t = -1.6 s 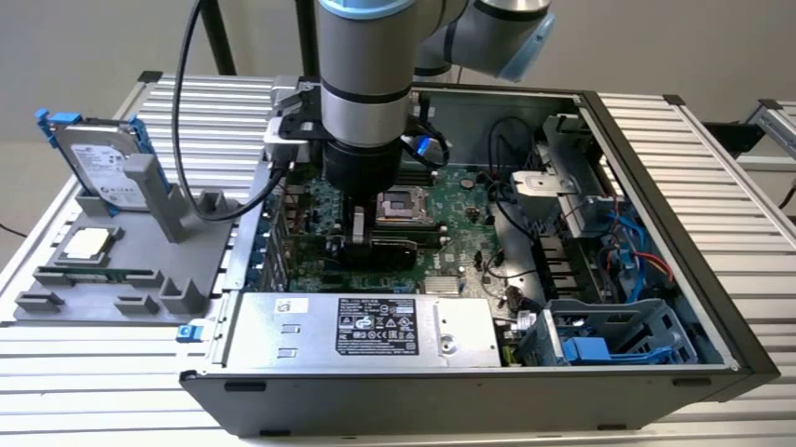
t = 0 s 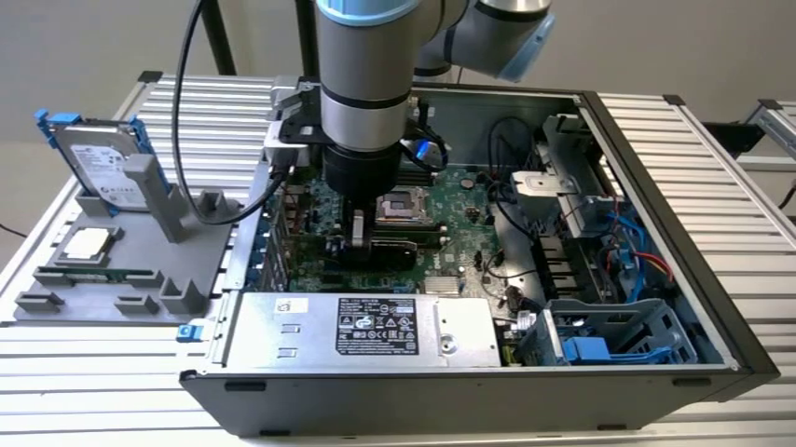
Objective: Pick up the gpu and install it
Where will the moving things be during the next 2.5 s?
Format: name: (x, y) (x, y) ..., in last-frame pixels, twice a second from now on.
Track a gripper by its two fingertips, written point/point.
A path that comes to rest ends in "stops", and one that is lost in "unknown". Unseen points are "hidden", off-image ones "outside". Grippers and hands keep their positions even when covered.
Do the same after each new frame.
gripper: (357, 226)/(354, 280) (357, 226)/(354, 280) (357, 226)/(354, 280) (357, 224)/(354, 278) (357, 212)/(354, 267) (357, 199)/(354, 254)

